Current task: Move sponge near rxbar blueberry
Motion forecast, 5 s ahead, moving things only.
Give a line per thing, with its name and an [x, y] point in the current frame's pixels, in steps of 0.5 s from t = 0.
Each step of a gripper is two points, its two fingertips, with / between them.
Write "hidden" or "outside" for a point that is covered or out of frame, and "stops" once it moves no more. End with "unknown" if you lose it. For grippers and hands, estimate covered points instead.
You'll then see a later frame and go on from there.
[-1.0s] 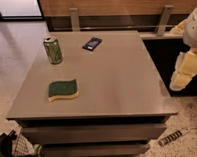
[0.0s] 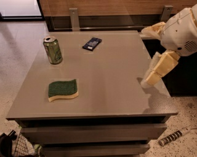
green and yellow sponge: [63, 90] [63, 90] [63, 90] [63, 90] [63, 90] [63, 90] [63, 90] [62, 91] [60, 91] [59, 92] [59, 93]
robot gripper: [143, 85]/[142, 31] [120, 89]/[122, 37] [101, 93]/[104, 42] [95, 93]/[99, 45] [88, 94]/[91, 48] [80, 97]/[83, 55] [73, 104]/[76, 64] [66, 102]/[70, 75] [63, 99]/[66, 81] [62, 100]/[65, 82] [62, 100]/[65, 83]

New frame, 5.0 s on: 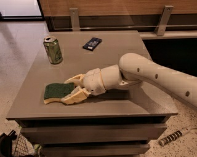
green and yellow sponge: [59, 93] [64, 82] [74, 63] [85, 53] [96, 43] [103, 39] [109, 36] [110, 39] [108, 39] [108, 41] [108, 47]
robot gripper: [62, 100]/[65, 83] [67, 89]/[69, 73] [77, 68]/[79, 54] [87, 58]/[91, 46] [98, 47]/[103, 37] [104, 44]/[110, 35] [110, 40]/[116, 32] [108, 44]/[115, 35] [107, 44]/[114, 35] [106, 45]/[115, 34] [104, 46]/[120, 32]

